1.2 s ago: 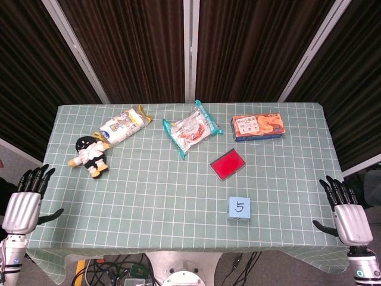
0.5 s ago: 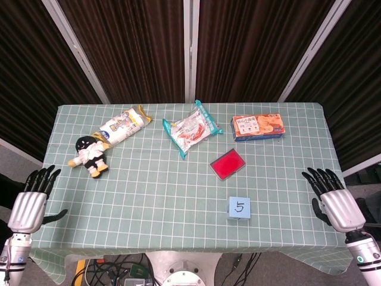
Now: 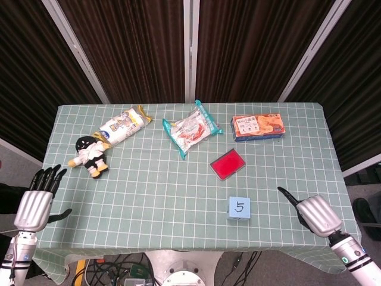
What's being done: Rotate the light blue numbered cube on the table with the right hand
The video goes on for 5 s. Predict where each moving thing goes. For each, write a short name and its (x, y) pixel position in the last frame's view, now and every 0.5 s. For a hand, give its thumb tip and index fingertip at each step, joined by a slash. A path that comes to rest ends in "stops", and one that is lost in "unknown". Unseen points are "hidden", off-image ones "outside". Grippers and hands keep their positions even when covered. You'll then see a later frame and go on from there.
light blue numbered cube: (239, 209) (239, 209) (238, 208) (235, 207) (224, 205) (219, 203) (216, 201) (212, 201) (215, 203) stops
left robot hand: (71, 210)/(66, 169) (71, 210)/(66, 169) (70, 210)/(65, 170) (68, 210)/(62, 170) (65, 210)/(59, 170) (62, 210)/(54, 170) (60, 210)/(51, 169) stops
right robot hand: (298, 210)/(278, 188) (288, 222)/(274, 214) (271, 224)/(258, 217) (261, 222)/(246, 216) (243, 221)/(228, 214) (227, 219)/(212, 213) (217, 214)/(202, 207) (210, 214)/(193, 207) (212, 214)/(196, 206) (213, 215)/(198, 208) (214, 215)/(201, 209)

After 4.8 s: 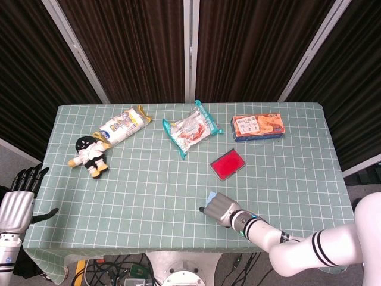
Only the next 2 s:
light blue numbered cube: (217, 204) (218, 203) (215, 198) (217, 196) (220, 194)
right robot hand: (214, 216)/(200, 209) (215, 215)/(202, 209) (214, 209)/(202, 200) (218, 203)/(204, 192) (224, 197)/(208, 183)

